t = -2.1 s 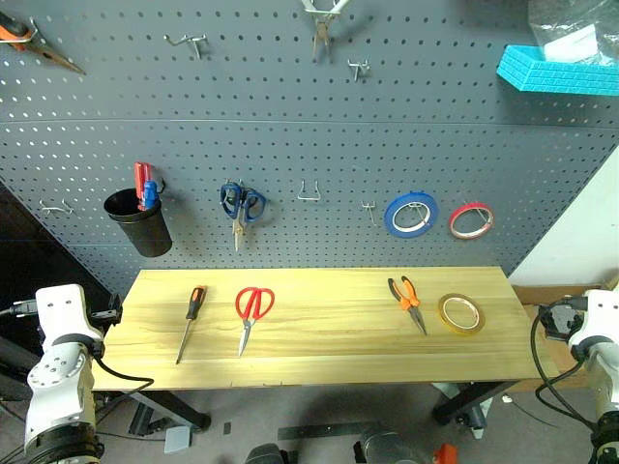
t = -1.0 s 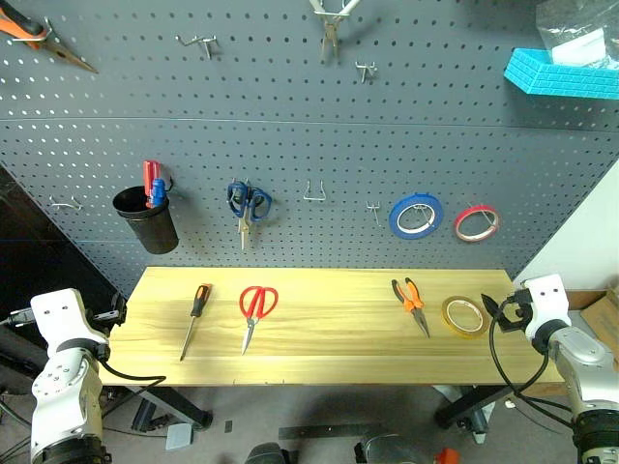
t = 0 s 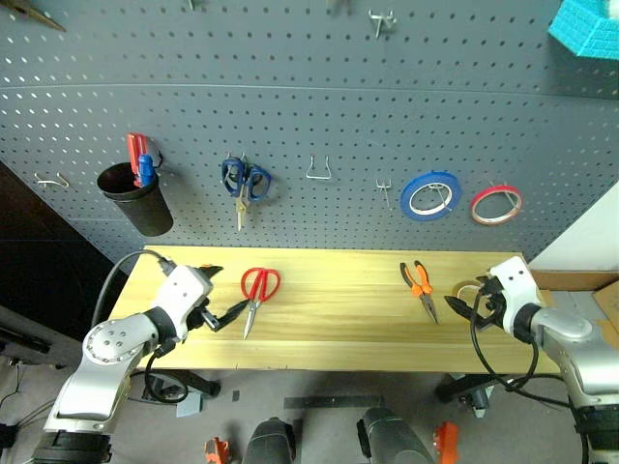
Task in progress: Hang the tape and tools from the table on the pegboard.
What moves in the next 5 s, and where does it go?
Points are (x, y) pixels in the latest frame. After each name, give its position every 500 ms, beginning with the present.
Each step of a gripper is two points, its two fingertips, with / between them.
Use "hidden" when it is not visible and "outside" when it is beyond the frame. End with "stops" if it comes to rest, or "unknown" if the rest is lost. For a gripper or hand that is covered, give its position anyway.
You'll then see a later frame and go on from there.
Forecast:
yellow tape roll: (474, 301) (484, 294) (485, 291) (480, 289) (478, 278) (462, 242) (417, 187) (408, 175) (403, 169) stops
orange and black pliers: (420, 289) (426, 279) (427, 276) (425, 276) (428, 272) (435, 267) hidden (440, 266) (434, 264) stops
red-handled scissors: (257, 297) (256, 285) (255, 282) (253, 281) (253, 275) (256, 269) (255, 267) stops
black and orange screwdriver: (195, 298) (191, 284) (190, 280) (188, 279) (186, 273) (188, 267) (186, 266) (186, 264) stops
left gripper: (223, 268)/(249, 300) (282, 256)/(299, 297) (305, 249)/(321, 291) (305, 252)/(323, 293) (293, 246)/(313, 285) (282, 222)/(308, 256) (281, 208)/(309, 242) (281, 205)/(310, 239) (289, 216)/(313, 254) (292, 225)/(312, 264) (288, 224)/(308, 263)
right gripper: (444, 296)/(481, 276) (451, 283)/(487, 269) (454, 287)/(489, 276) (452, 290)/(483, 281) (457, 283)/(476, 276) (438, 259)/(449, 250) (382, 215)/(393, 204) (370, 219)/(388, 204) (383, 244)/(411, 230) (399, 256)/(430, 247) (410, 257)/(438, 252)

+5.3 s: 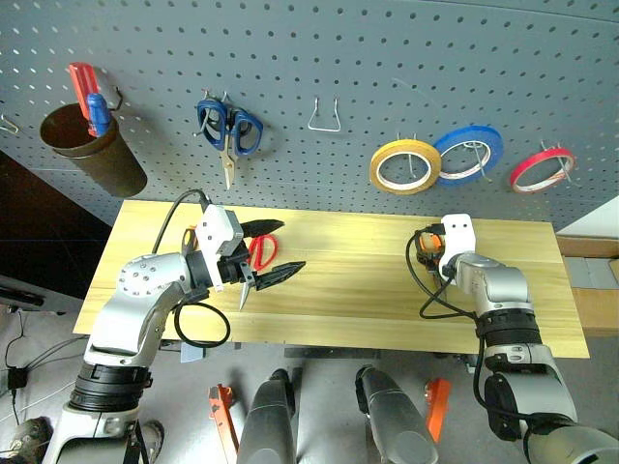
orange and black pliers: (432, 263) (394, 266) (362, 186) (332, 117) (305, 61) (316, 41) (324, 56) (327, 79) (331, 88) (334, 97) (341, 101)
black and orange screwdriver: (184, 261) (181, 260) (182, 261) (181, 260) (183, 259) (185, 257) (186, 256) (187, 255) (189, 255) (191, 254) (195, 252)
left gripper: (285, 223)/(306, 262) (251, 219)/(280, 252) (229, 207)/(262, 235) (212, 197)/(250, 224) (206, 195)/(246, 222) (207, 192)/(247, 218) (212, 189)/(252, 216) (218, 187)/(257, 214) (214, 201)/(254, 224) (211, 216)/(251, 235) (211, 251)/(252, 263)
right gripper: (417, 257)/(443, 255) (378, 263)/(396, 261) (338, 189)/(362, 192) (306, 119)/(333, 126) (274, 60)/(302, 71) (283, 31)/(313, 49) (296, 53)/(323, 66) (305, 85)/(330, 90) (314, 70)/(355, 69) (322, 54)/(381, 49) (336, 188)/(380, 155)

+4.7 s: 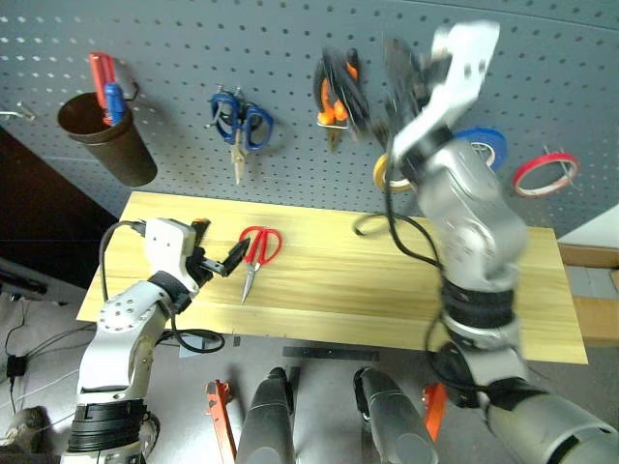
red-handled scissors: (256, 258) (259, 257) (258, 257) (256, 257) (251, 245) (237, 208) (225, 167) (227, 156) (233, 155) (231, 139) (230, 138)
left gripper: (210, 221)/(250, 239) (216, 258)/(256, 268) (227, 270)/(263, 275) (242, 264)/(259, 265) (239, 252)/(253, 255) (223, 216)/(241, 223) (209, 178)/(231, 188) (212, 167)/(234, 178) (208, 194)/(236, 204) (174, 249)/(221, 256) (146, 253)/(192, 254)
right gripper: (326, 48)/(391, 41) (329, 221)/(366, 184) (318, 286)/(340, 241) (329, 280)/(352, 238) (342, 253)/(370, 210) (353, 228)/(382, 182) (356, 214)/(385, 165) (353, 208)/(385, 156) (340, 210)/(372, 157) (311, 221)/(343, 171) (278, 231)/(313, 196)

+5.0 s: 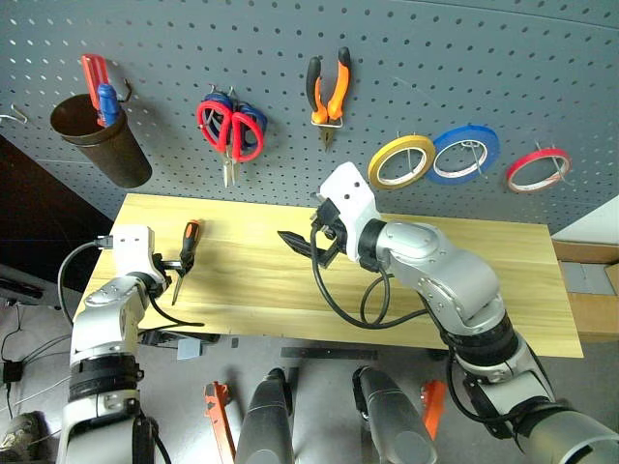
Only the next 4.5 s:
yellow tape roll: (401, 161) (400, 160) (399, 160) (406, 161) (413, 162) (414, 162) (415, 162) (413, 161) hidden (400, 188)
orange and black pliers: (328, 99) (326, 98) (323, 97) (331, 97) (339, 98) (340, 98) (343, 98) (339, 101) (339, 121) (339, 136)
red-handled scissors: (230, 138) (228, 135) (227, 135) (233, 133) (239, 132) (239, 131) (243, 131) (243, 134) (251, 149) (255, 160)
black and orange screwdriver: (187, 254) (185, 253) (180, 255) (159, 236) (109, 129) (41, 35) (62, 50) (89, 91) (119, 110) (136, 124)
left gripper: (146, 253)/(192, 254) (162, 252)/(197, 252) (174, 246)/(189, 247) (153, 225)/(169, 225) (98, 113)/(120, 113) (21, 0)/(45, 0) (29, 8)/(65, 7) (17, 39)/(87, 42) (67, 75)/(140, 82) (101, 108)/(173, 114)
right gripper: (278, 231)/(313, 196) (266, 226)/(298, 201) (266, 221)/(299, 194) (274, 214)/(308, 173) (280, 220)/(304, 168) (281, 216)/(306, 164) (280, 213)/(306, 161) (283, 208)/(310, 156) (292, 187)/(320, 134) (308, 188)/(335, 134)

